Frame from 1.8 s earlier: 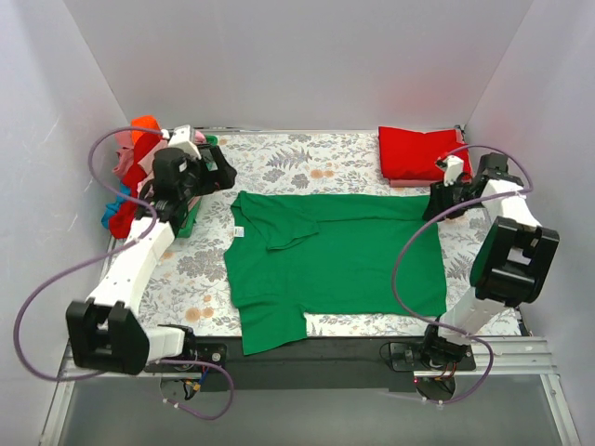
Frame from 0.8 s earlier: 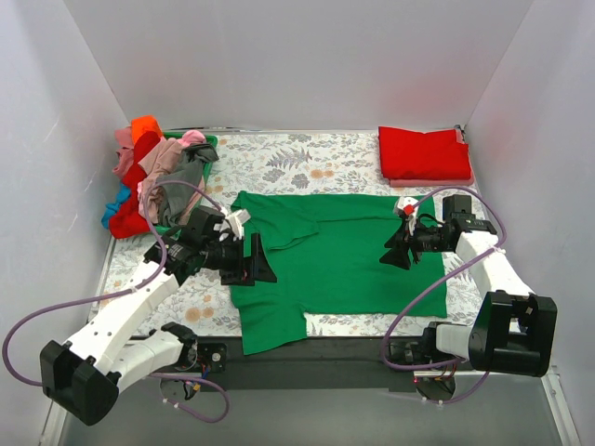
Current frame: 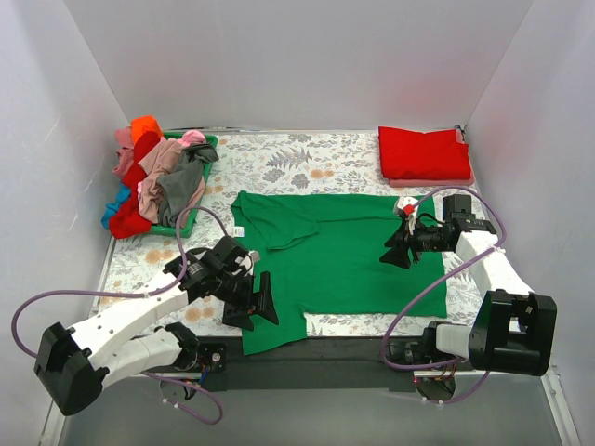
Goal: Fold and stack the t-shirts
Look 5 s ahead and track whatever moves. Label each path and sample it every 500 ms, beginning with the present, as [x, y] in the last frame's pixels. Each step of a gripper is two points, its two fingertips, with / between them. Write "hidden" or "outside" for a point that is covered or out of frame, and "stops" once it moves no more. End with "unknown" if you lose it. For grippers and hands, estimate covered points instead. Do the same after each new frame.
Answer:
robot's left gripper: [254, 328]/[278, 322] [251, 344]/[276, 338] [244, 356]/[267, 351] [239, 355]/[257, 352] [240, 353]/[254, 351] [246, 354]/[249, 353] [258, 339]/[260, 338] [272, 317]/[275, 317] [277, 308]/[279, 308] [266, 281]/[268, 281] [262, 259]/[263, 258]
robot's right gripper: [379, 258]/[384, 245] [379, 259]/[384, 245] [379, 259]/[384, 246] [379, 259]/[384, 246] [379, 259]/[384, 246] [379, 259]/[384, 246] [391, 265]/[398, 252] [434, 292]/[445, 282] [436, 301]/[445, 296] [427, 268]/[427, 268] [421, 255]/[428, 251]

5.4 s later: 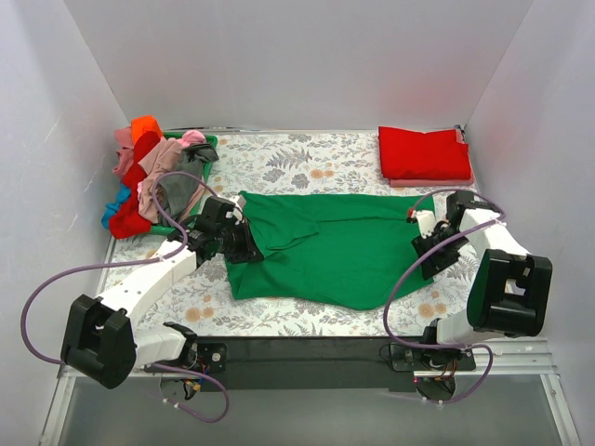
green t-shirt: [334, 249] [334, 249] [334, 249] [336, 248] [337, 252] [335, 249] [335, 244] [335, 241] stops
robot's left gripper: [262, 258]/[263, 257] [262, 260]/[264, 260] [262, 258]/[264, 257] [262, 272]/[264, 272] [261, 279]/[262, 278] [263, 266]/[265, 266] [267, 244]/[269, 244] [265, 231]/[266, 231] [264, 223]/[266, 222] stops
robot's right gripper: [424, 278]/[432, 273] [427, 282]/[436, 278] [434, 284]/[434, 284] [441, 302]/[441, 302] [437, 310]/[437, 310] [436, 289]/[436, 289] [433, 274]/[433, 274] [436, 273]/[436, 273] [433, 270]/[433, 270] [434, 268]/[434, 268] [438, 261]/[438, 261]

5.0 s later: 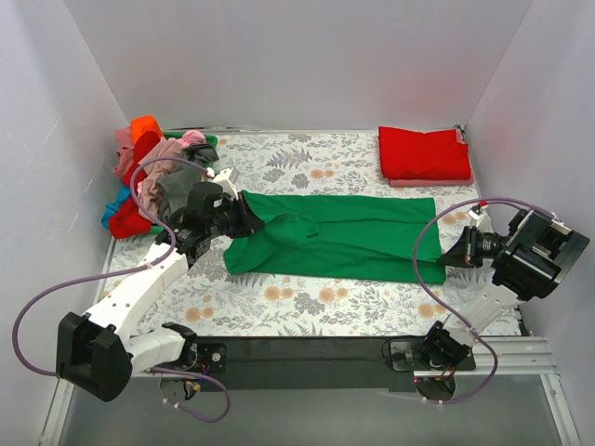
robot's left gripper: [262, 223]/[264, 222] [262, 222]/[264, 222] [262, 220]/[264, 220] [259, 218]/[261, 218] [259, 218]/[261, 218] [262, 222]/[264, 221] [266, 216]/[268, 216] [272, 208]/[273, 209] [268, 207]/[269, 208] [265, 209]/[266, 210] [263, 215]/[265, 216]
robot's right gripper: [438, 262]/[438, 262] [440, 257]/[440, 257] [439, 254]/[439, 254] [436, 244]/[436, 244] [435, 239]/[435, 239] [430, 231]/[434, 233] [423, 228]/[428, 230] [416, 232]/[421, 232] [412, 231]/[418, 231] [358, 223]/[358, 209] [308, 215]/[302, 198]

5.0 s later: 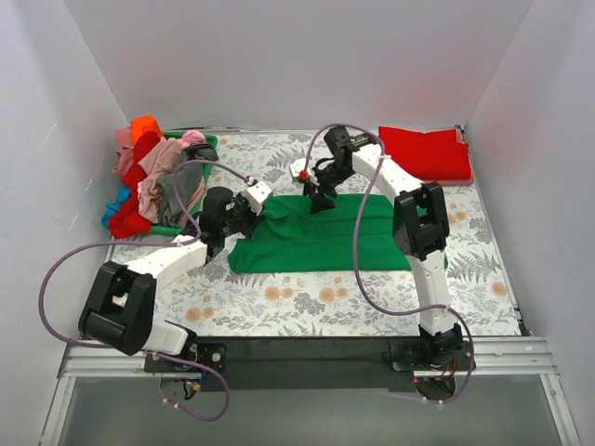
robot's left gripper: [264, 215]/[265, 216] [262, 215]/[264, 217] [262, 214]/[263, 216] [260, 215]/[261, 216] [260, 209]/[261, 210] [245, 192]/[261, 198] [219, 188]/[249, 185] [235, 279]/[255, 260] [231, 281]/[246, 263] [223, 275]/[237, 261] [224, 268]/[232, 259]
robot's right gripper: [309, 214]/[303, 197] [293, 216]/[286, 200] [292, 216]/[292, 216] [298, 211]/[298, 211] [301, 207]/[301, 207] [303, 207]/[303, 207] [320, 210]/[325, 197] [360, 263]/[361, 246] [361, 272]/[362, 255] stops

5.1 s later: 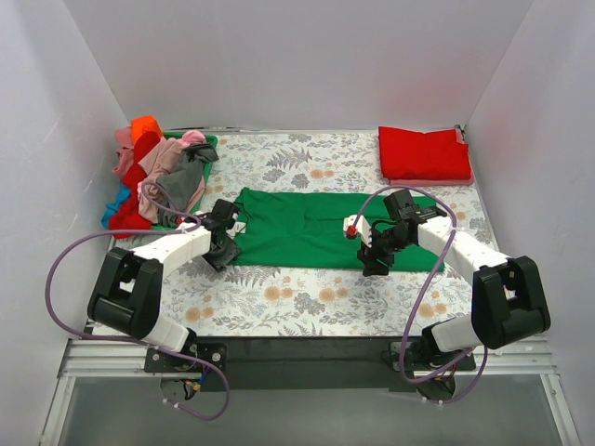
green t-shirt: [336, 230] [333, 230] [331, 228] [330, 228] [330, 232] [329, 245] [328, 246] [328, 246] [328, 246] [342, 226] [347, 221]
robot's left gripper: [223, 267]/[232, 259] [223, 256]/[226, 254] [222, 245]/[225, 243] [221, 241]/[224, 239] [219, 236]/[221, 234] [212, 223]/[226, 218] [204, 190]/[227, 184] [194, 217]/[219, 212] [197, 218]/[222, 214] [201, 221]/[233, 214] [277, 249]/[299, 249]
robot's right gripper: [363, 274]/[364, 259] [367, 279]/[366, 266] [366, 273]/[366, 262] [367, 274]/[367, 263] [366, 274]/[366, 274] [359, 295]/[357, 286] [312, 197]/[316, 189] [290, 195]/[304, 185] [297, 196]/[298, 196] [327, 168]/[327, 168] [335, 166]/[354, 156]

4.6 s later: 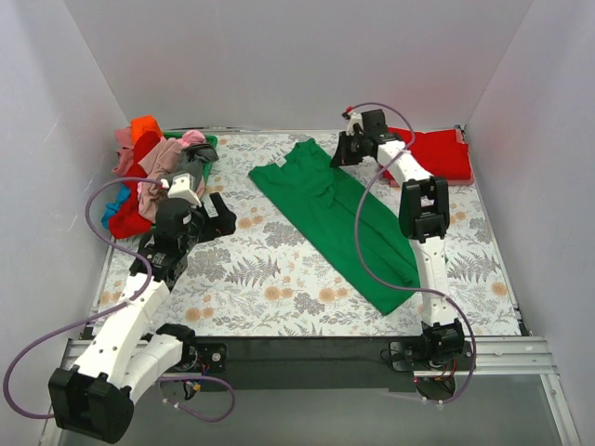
green t-shirt: [345, 222] [347, 221] [350, 221] [351, 220] [340, 228] [321, 242] stops
robot's left gripper: [204, 222]/[236, 215] [285, 255]/[307, 256] [321, 302]/[344, 293] [343, 287]/[359, 279] [349, 282]/[350, 281] [268, 298]/[287, 290] [290, 267]/[303, 287] [291, 313]/[289, 344] [289, 312]/[287, 342] [290, 317]/[288, 341] [289, 311]/[289, 334]
robot's right gripper: [330, 166]/[330, 166] [338, 166]/[358, 153] [389, 232]/[408, 217] [395, 230]/[415, 212] [395, 230]/[415, 212] [390, 246]/[405, 222] [368, 323]/[354, 294] [369, 331]/[356, 308] [364, 327]/[356, 310] [363, 324]/[357, 313] [362, 319]/[360, 315]

